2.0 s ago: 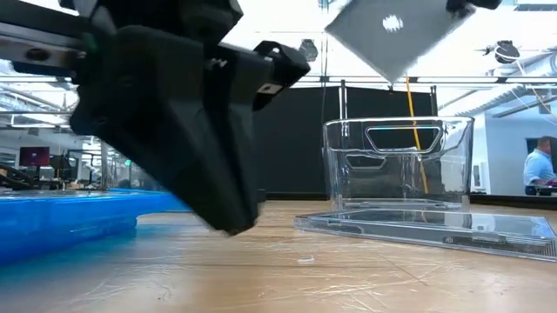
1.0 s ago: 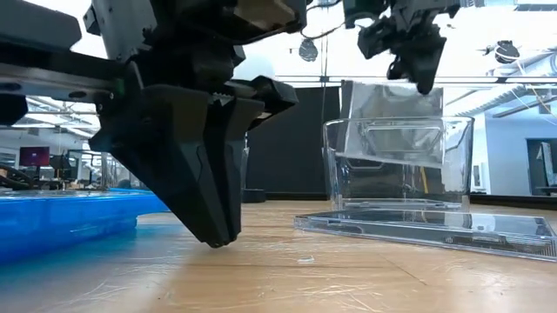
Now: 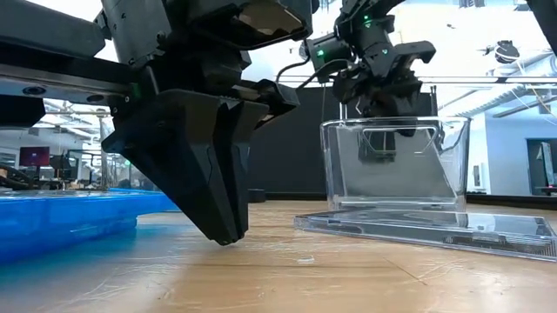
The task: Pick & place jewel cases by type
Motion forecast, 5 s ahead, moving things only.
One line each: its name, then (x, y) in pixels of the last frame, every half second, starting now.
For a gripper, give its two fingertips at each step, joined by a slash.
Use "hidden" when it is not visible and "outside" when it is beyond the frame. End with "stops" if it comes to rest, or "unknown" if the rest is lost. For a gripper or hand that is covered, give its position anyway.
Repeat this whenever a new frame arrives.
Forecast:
clear jewel case with gray insert: (393, 167) (396, 192) (397, 199) stops
left gripper: (224, 243)/(241, 237) (217, 246)/(235, 239) (237, 181)/(252, 176) (97, 84)/(111, 79) outside outside outside outside outside outside outside
right gripper: (407, 136)/(379, 159) (407, 147)/(379, 161) (380, 62)/(378, 59) outside (360, 8)/(365, 6) (351, 6)/(356, 4) outside outside (64, 113)/(73, 116) (108, 197)/(116, 206) (94, 180)/(131, 217)

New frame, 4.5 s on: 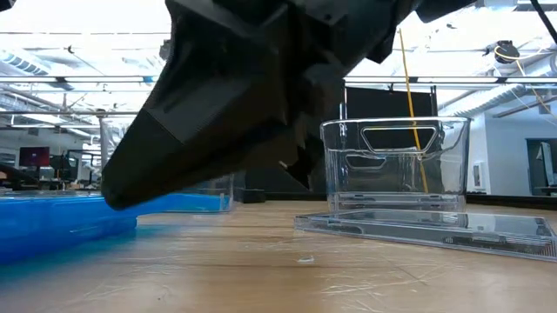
right gripper: (108, 197)/(116, 206) (94, 180)/(131, 217) (80, 164)/(146, 229) (150, 182)/(193, 228) (195, 162)/(219, 205) (195, 156)/(215, 201) (191, 152)/(211, 196) (184, 172)/(205, 214) (178, 164)/(198, 205) (178, 166)/(199, 206) (176, 172)/(201, 214)

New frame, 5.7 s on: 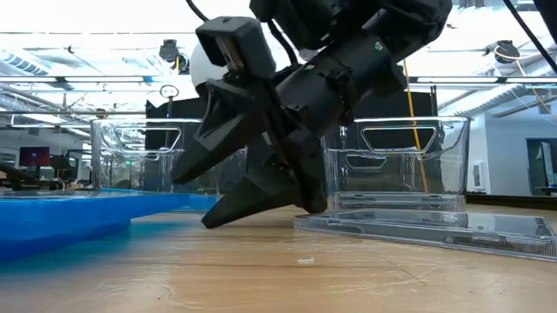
clear jewel case: (433, 230) (433, 230) (433, 230) (442, 230) (457, 231) (473, 232) (479, 232) stops
blue Blu-ray case: (68, 210) (68, 210) (58, 210) (61, 216) (61, 216) (61, 216) (62, 216) (58, 216) (56, 216) (78, 179) hidden
right gripper: (173, 180)/(205, 224) (164, 170)/(195, 219) (115, 136)/(147, 202) (144, 150)/(178, 219) (145, 151)/(186, 226) (146, 153)/(194, 233) (135, 148)/(180, 225) (109, 133)/(148, 209) (101, 134)/(146, 215) (89, 129)/(127, 204) outside

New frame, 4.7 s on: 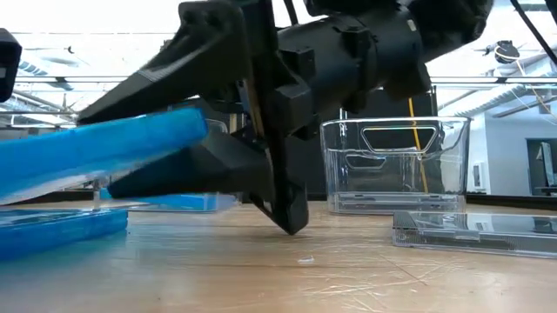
blue Blu-ray case: (91, 154) hidden hidden (181, 7) (201, 75) (190, 117) (178, 139) (180, 146) (185, 156) stops
right gripper: (77, 120)/(110, 191) outside outside (205, 2)/(211, 9) (215, 63)/(221, 72) (207, 87)/(215, 106) (198, 93)/(207, 124) (197, 90)/(202, 133) (197, 105)/(210, 142) (195, 111)/(214, 141) (198, 111)/(217, 138)

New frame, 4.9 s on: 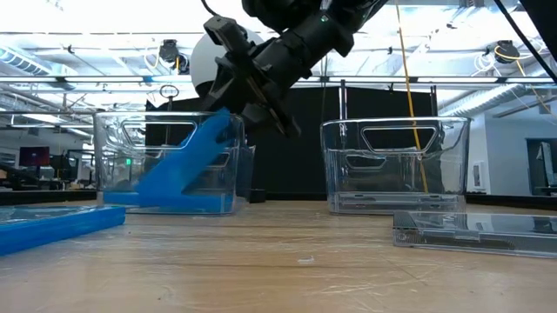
blue Blu-ray case: (184, 159) (182, 155) (177, 168) (171, 192) stops
right gripper: (198, 112)/(217, 140) (199, 106)/(216, 130) (205, 89)/(217, 117) (211, 42)/(214, 66) (209, 0)/(209, 3) outside outside outside outside outside outside

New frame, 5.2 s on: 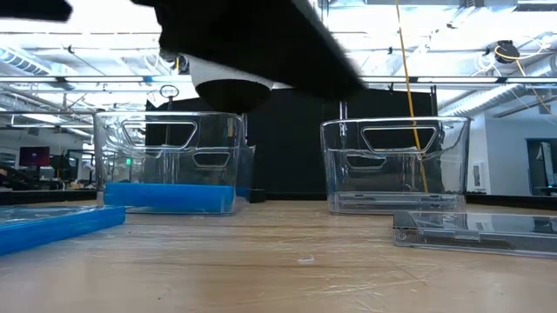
clear jewel case: (479, 232) (479, 232) (479, 232) (479, 232) (479, 232) (475, 232) (464, 233) (452, 238) (443, 245) stops
left gripper: (352, 96)/(362, 88) (383, 158)/(393, 148) (399, 197)/(406, 177) (389, 207)/(400, 170) (406, 231)/(421, 184) (432, 247)/(442, 198) (411, 241)/(423, 195) (380, 240)/(397, 198) (370, 250)/(392, 206) (402, 258)/(422, 212) (400, 258)/(418, 219)
right gripper: outside outside outside outside outside outside outside (533, 230)/(540, 232) (522, 233)/(529, 235) (518, 233)/(526, 236) (517, 233)/(525, 236)

